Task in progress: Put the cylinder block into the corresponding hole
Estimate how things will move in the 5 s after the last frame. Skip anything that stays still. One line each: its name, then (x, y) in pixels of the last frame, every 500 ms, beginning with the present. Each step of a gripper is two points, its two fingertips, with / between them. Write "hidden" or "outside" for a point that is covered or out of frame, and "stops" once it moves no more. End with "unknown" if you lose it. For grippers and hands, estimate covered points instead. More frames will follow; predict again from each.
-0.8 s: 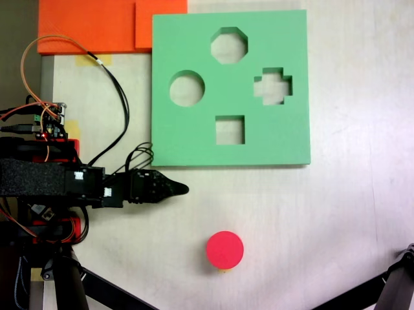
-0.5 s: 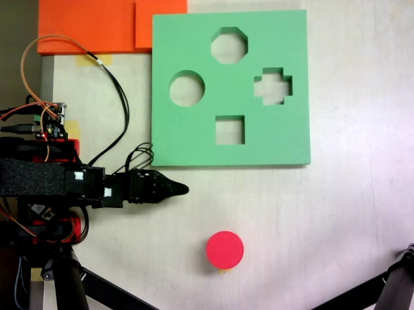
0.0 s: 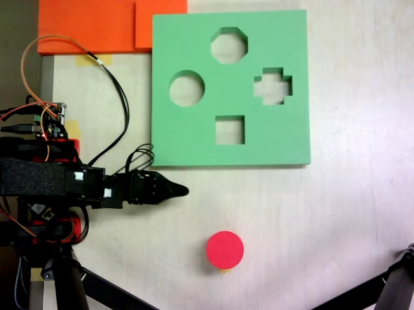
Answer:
red cylinder block: (224, 250) (224, 250) (224, 250) (224, 250) (224, 250) (227, 250) (233, 249) (238, 246) (232, 229) (220, 158) (199, 97)
black robot gripper: (188, 191)/(188, 192) (191, 195)/(180, 234) (193, 196)/(160, 253) (213, 216)/(169, 271) (243, 230)/(199, 282) (251, 231)/(210, 283) (258, 232)/(226, 279) (257, 232)/(237, 273) (248, 212)/(231, 257) (227, 136)/(229, 183) (198, 73)/(218, 116)

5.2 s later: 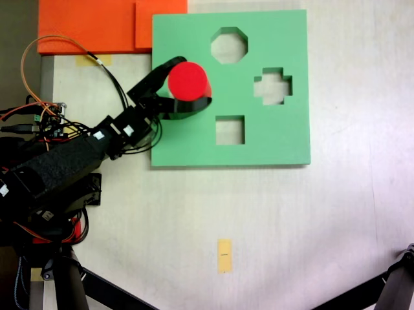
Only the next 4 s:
red cylinder block: (190, 83) (179, 89) (182, 83) (186, 78) (188, 80) (186, 84) stops
black robot gripper: (186, 59)/(211, 100) (174, 67)/(201, 105) (176, 60)/(204, 96) (180, 54)/(209, 88) (182, 56)/(210, 92) (177, 68)/(205, 114) (181, 110)/(199, 140) (185, 153)/(193, 166) (188, 187)/(188, 187)

